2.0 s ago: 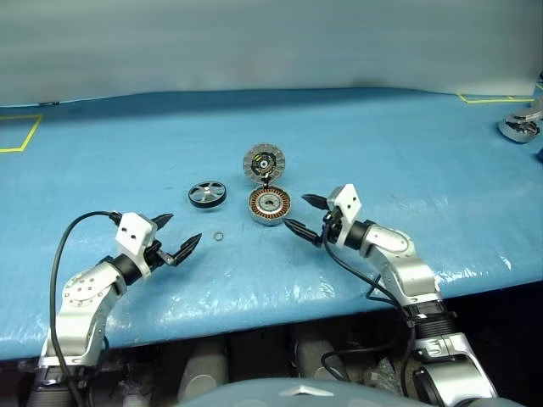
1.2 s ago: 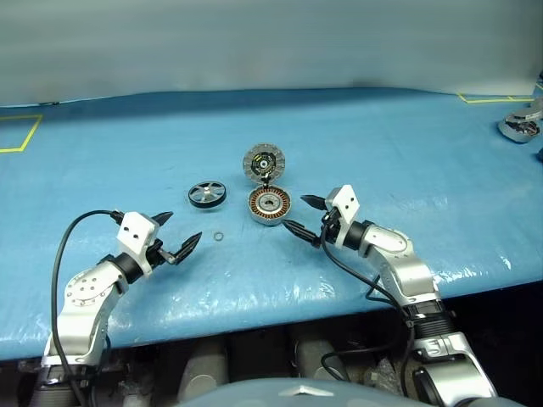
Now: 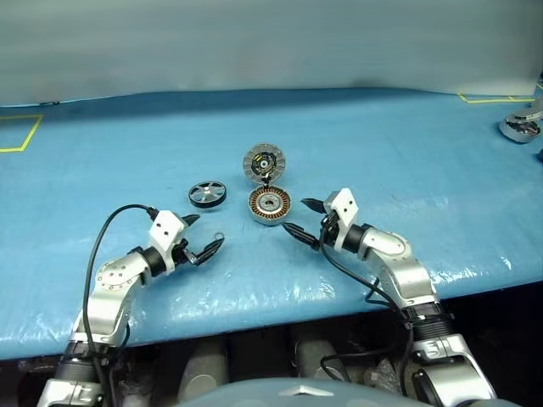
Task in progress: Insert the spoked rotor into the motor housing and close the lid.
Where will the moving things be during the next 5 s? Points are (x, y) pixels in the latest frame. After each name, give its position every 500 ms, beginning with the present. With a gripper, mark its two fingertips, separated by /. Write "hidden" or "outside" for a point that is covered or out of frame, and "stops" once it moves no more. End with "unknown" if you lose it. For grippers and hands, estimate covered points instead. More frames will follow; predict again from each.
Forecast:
motor housing with copper coils: (270, 205) (270, 205) (270, 205) (270, 205) (270, 205) (270, 205) (268, 206) (259, 213) (243, 227) (237, 231) (236, 233)
round motor lid: (264, 164) (264, 164) (264, 164) (264, 164) (264, 164) (264, 164) (262, 164) (254, 170) (243, 182) (236, 185) (233, 187)
left gripper: (200, 216)/(225, 238) (211, 221)/(229, 242) (216, 224)/(227, 235) (214, 227)/(224, 238) (211, 230)/(222, 241) (208, 232)/(219, 242) (209, 235)/(220, 245) (204, 237)/(215, 247) (199, 238)/(210, 248) (198, 236)/(210, 246) (200, 231)/(212, 242)
right gripper: (300, 200)/(282, 224) (300, 200)/(281, 225) (299, 201)/(279, 226) (294, 196)/(277, 224) (286, 191)/(270, 223) (270, 203)/(270, 238) (271, 204)/(271, 234) (264, 209)/(264, 232) (247, 223)/(243, 247) (243, 220)/(237, 254) (247, 212)/(237, 254)

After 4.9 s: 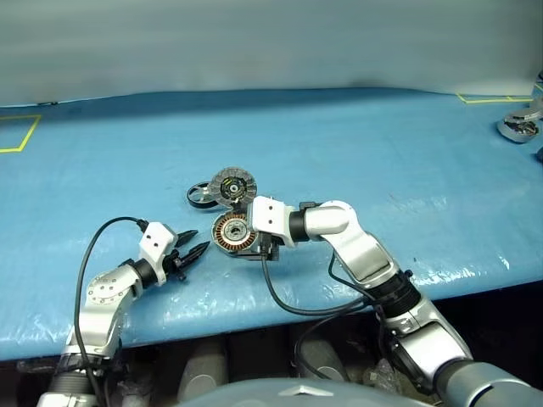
small metal washer: hidden hidden hidden (219, 232) (204, 238) (209, 233) (222, 231) (236, 229) stops
left gripper: (199, 231)/(210, 242) (206, 230)/(216, 242) (214, 228)/(223, 241) (216, 229)/(221, 239) (200, 234)/(206, 243) (207, 228)/(213, 238) (220, 225)/(226, 238) (233, 221)/(239, 237) (239, 223)/(242, 233) stops
right gripper: (242, 212)/(232, 255) (267, 213)/(254, 250) (279, 212)/(263, 247) (278, 212)/(263, 247) (282, 213)/(266, 247) (284, 218)/(269, 250) stops

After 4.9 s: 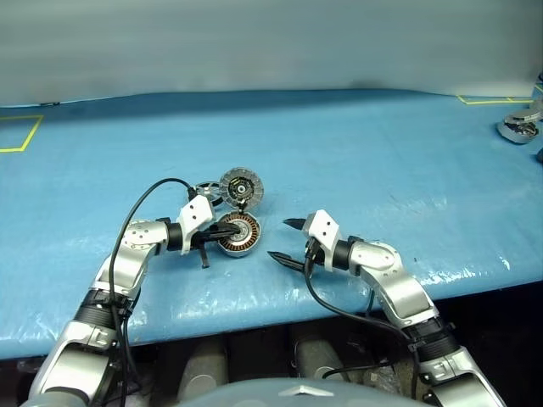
left gripper: (239, 226)/(240, 231) (239, 226)/(240, 231) (238, 216)/(238, 220) (242, 227)/(243, 231) (241, 226)/(241, 229) (239, 224)/(240, 228) (238, 225)/(238, 229) (236, 223)/(237, 226) (232, 219)/(233, 222) (238, 219)/(238, 222) (241, 220)/(242, 224)

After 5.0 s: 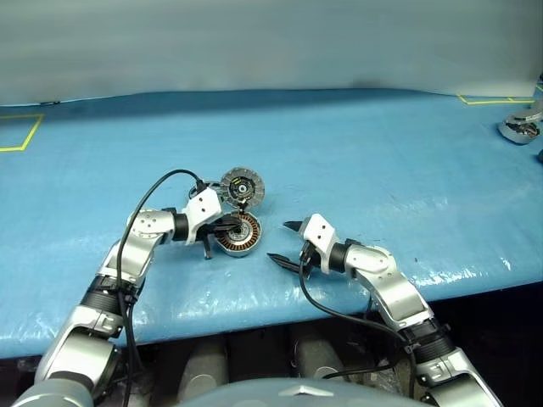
left gripper: (241, 220)/(242, 224) (237, 206)/(238, 210) (182, 186)/(193, 199) (188, 178)/(194, 197) (194, 171)/(195, 194) (200, 172)/(196, 196) (198, 170)/(193, 191) (196, 170)/(191, 188) (199, 176)/(193, 192) (205, 183)/(197, 199) (209, 189)/(201, 206)
right gripper: (283, 224)/(266, 254) (282, 224)/(266, 254) (280, 223)/(265, 254) (285, 225)/(268, 255) (291, 227)/(271, 256) (301, 231)/(282, 260) (304, 234)/(285, 264) (300, 234)/(282, 265) stops

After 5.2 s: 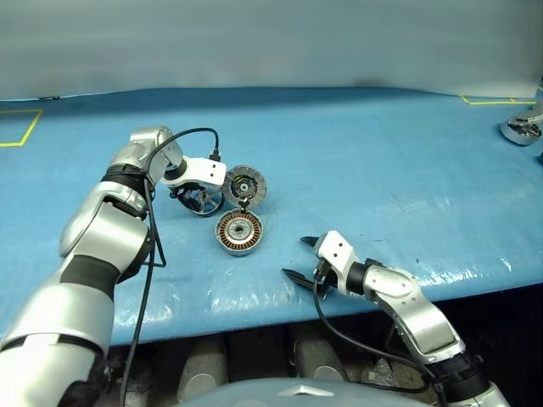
spoked rotor: (205, 198) (204, 198) (192, 204) (189, 218) (207, 216) (226, 214) (234, 216) (236, 219) (235, 223) (235, 227) (237, 231)
left gripper: (210, 192)/(201, 209) (207, 193)/(200, 207) (189, 196)/(189, 212) (181, 210)/(185, 227) (200, 207)/(202, 225) (220, 205)/(218, 223) (228, 206)/(226, 223) (230, 210)/(227, 226) (230, 213)/(224, 229) (234, 210)/(226, 228) (239, 195)/(230, 222)
right gripper: (300, 239)/(282, 270) (300, 239)/(282, 270) (307, 227)/(286, 253) (301, 219)/(280, 244) (292, 220)/(274, 248) (290, 223)/(272, 250) (293, 222)/(274, 249) stops

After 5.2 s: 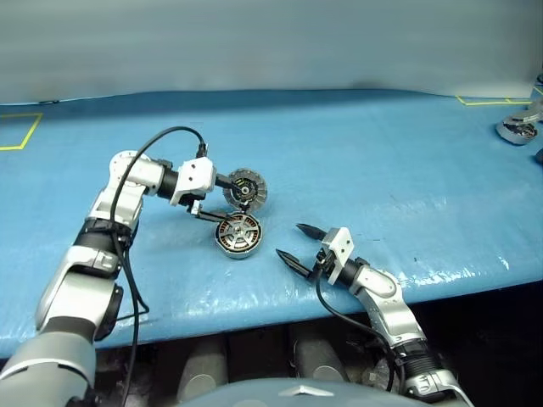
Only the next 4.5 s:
round motor lid: (245, 190) (245, 190) (245, 190) (245, 190) (244, 191) (239, 192) (237, 210) (236, 226) (235, 232) (234, 232)
left gripper: (241, 189)/(232, 220) (246, 214)/(245, 231) (251, 229)/(251, 232) (239, 222)/(239, 225) (216, 215)/(218, 218) (202, 223)/(204, 226) (203, 219)/(204, 222) (205, 215)/(206, 218) (209, 216)/(211, 218) (211, 219)/(213, 222)
right gripper: (296, 225)/(276, 249) (290, 231)/(281, 243) (286, 234)/(284, 237) (291, 215)/(289, 217) (280, 182)/(278, 184) (232, 165)/(230, 169) (229, 185)/(226, 189) (233, 203)/(230, 206) (239, 207)/(229, 223) (236, 211)/(222, 241)

